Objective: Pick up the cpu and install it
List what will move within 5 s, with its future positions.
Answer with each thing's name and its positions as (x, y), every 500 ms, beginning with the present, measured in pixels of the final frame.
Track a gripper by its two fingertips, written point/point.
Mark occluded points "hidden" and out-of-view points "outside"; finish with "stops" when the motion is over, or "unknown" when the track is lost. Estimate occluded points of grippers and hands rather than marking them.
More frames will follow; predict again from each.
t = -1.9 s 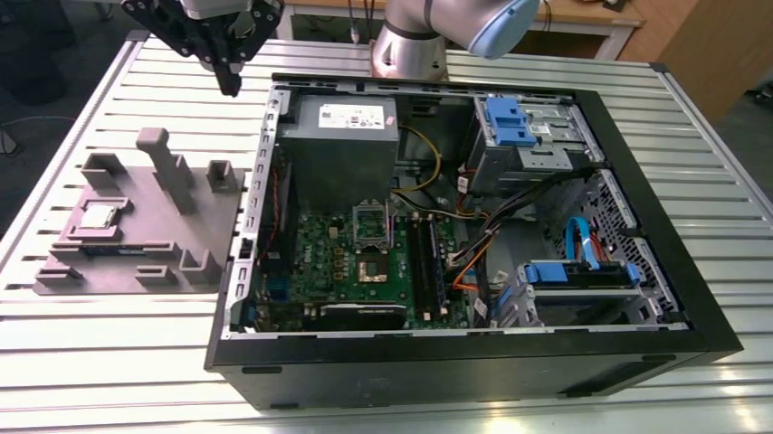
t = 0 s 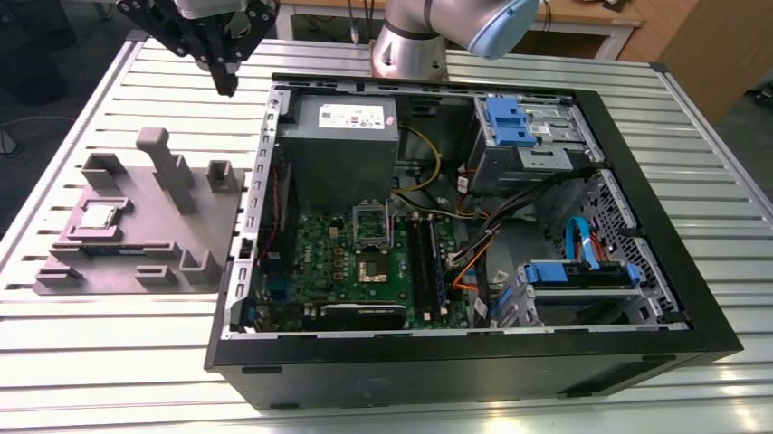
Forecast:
gripper: (232, 97)/(232, 97) (231, 97)/(231, 97) (230, 97)/(230, 97) (229, 97)/(229, 97) (228, 97)/(228, 97) (214, 97)/(213, 97) (213, 97)/(212, 97) (210, 97)/(210, 97) stops

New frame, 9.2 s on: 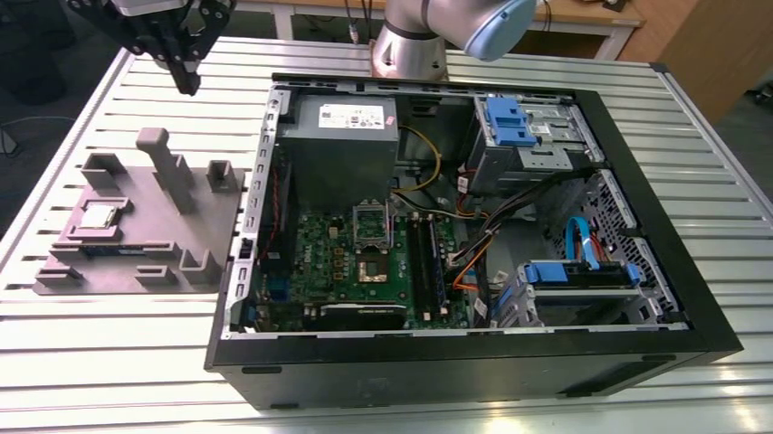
gripper: (195, 97)/(195, 97) (194, 97)/(193, 97) (192, 97)/(191, 97) (189, 97)/(189, 97) (187, 97)/(187, 97) (187, 97)/(186, 97) (184, 97)/(184, 97) (179, 97)/(179, 97) stops

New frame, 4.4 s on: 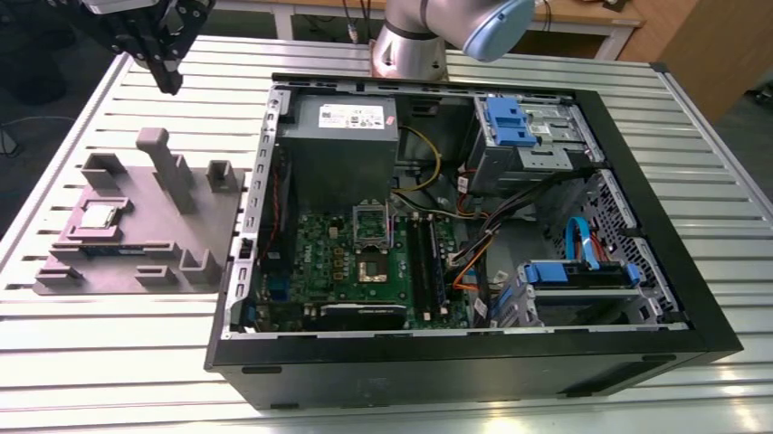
gripper: (177, 97)/(177, 97) (177, 97)/(177, 97) (175, 97)/(175, 97) (173, 97)/(173, 97) (170, 97)/(170, 97) (166, 97)/(166, 97) (163, 97)/(163, 97) stops

